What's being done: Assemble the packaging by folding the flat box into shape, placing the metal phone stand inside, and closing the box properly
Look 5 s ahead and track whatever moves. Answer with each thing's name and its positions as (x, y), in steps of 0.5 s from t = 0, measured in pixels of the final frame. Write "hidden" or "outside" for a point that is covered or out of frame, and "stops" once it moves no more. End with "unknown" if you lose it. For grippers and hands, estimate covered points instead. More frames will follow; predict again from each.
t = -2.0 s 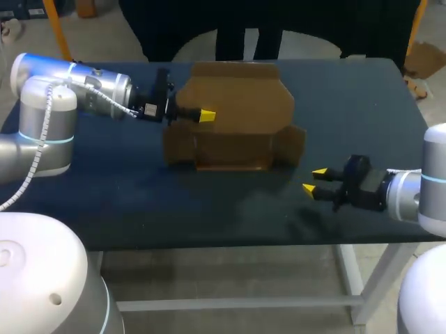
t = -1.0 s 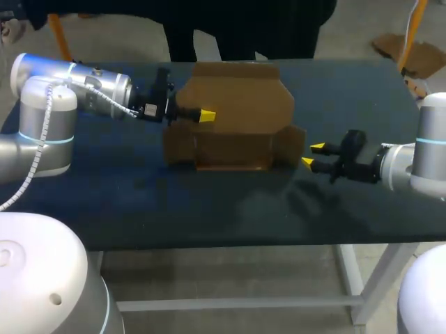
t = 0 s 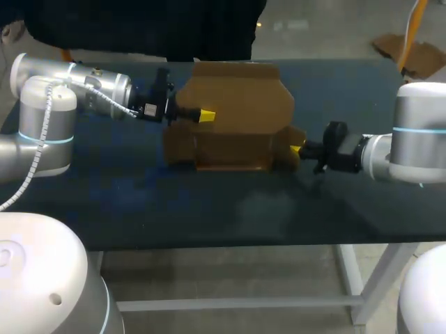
robot's right gripper: (297, 147) (295, 151) (291, 156) (282, 163) (274, 170) (265, 171) (271, 179) (289, 177) (290, 166) (278, 153) (274, 153)

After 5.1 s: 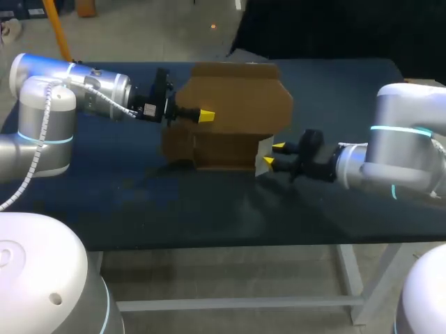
cardboard box: (229, 121) (229, 120) (229, 120) (229, 120) (229, 120) (229, 120) (229, 119) (228, 122) (227, 134) (231, 136) (235, 139)
robot's left gripper: (208, 115) (208, 115) (209, 115) (209, 115) (209, 115) (209, 115) (209, 115) (204, 104) (187, 106) (168, 105) (152, 106)
robot's right gripper: (273, 154) (274, 153) (273, 150) (271, 149) (273, 149) (274, 150) (274, 148) (273, 146) (273, 147) (275, 145) (277, 142)

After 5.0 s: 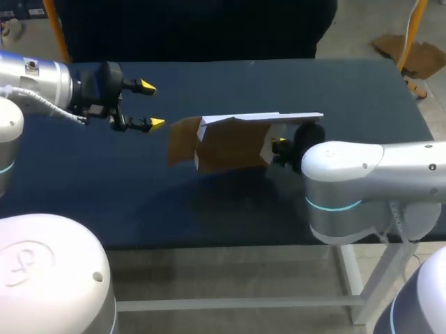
cardboard box: (235, 139) (238, 134) (241, 129) (243, 123) (245, 117) (244, 116) (239, 122) (233, 131) (234, 130) (227, 129) (228, 138)
robot's left gripper: (152, 106) (145, 102) (141, 98) (146, 101) (145, 109) (146, 109) (142, 115) (144, 122) stops
robot's right gripper: (277, 142) (275, 140) (277, 137) (286, 138) (286, 141) (285, 140) (284, 153) (284, 161) (283, 161) (278, 160) (279, 169)

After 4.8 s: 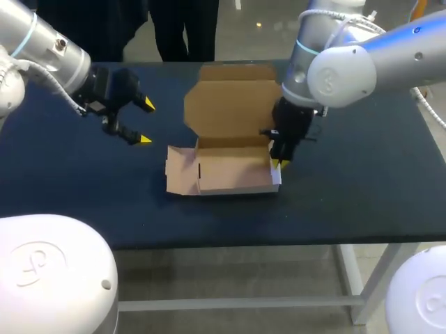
robot's right gripper: (280, 164) (280, 170) (280, 169) (279, 169) (279, 170) (278, 171) (279, 172) (280, 173) (281, 173) (281, 172) (284, 169)

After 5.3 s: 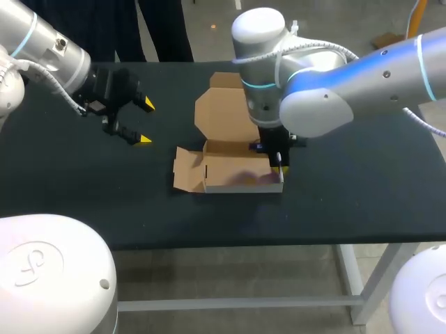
robot's left gripper: (146, 123) (146, 123) (146, 123) (146, 123) (146, 123) (146, 123) (149, 129) (148, 140) (145, 141) (150, 158) (158, 167)

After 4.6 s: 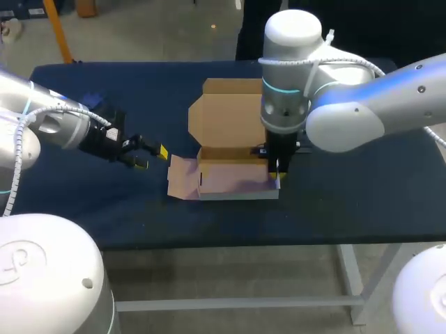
robot's left gripper: (152, 159) (160, 169) (169, 175) (177, 173) (186, 168) (195, 165) (183, 159) (155, 163) (157, 170) (167, 171) (171, 171)

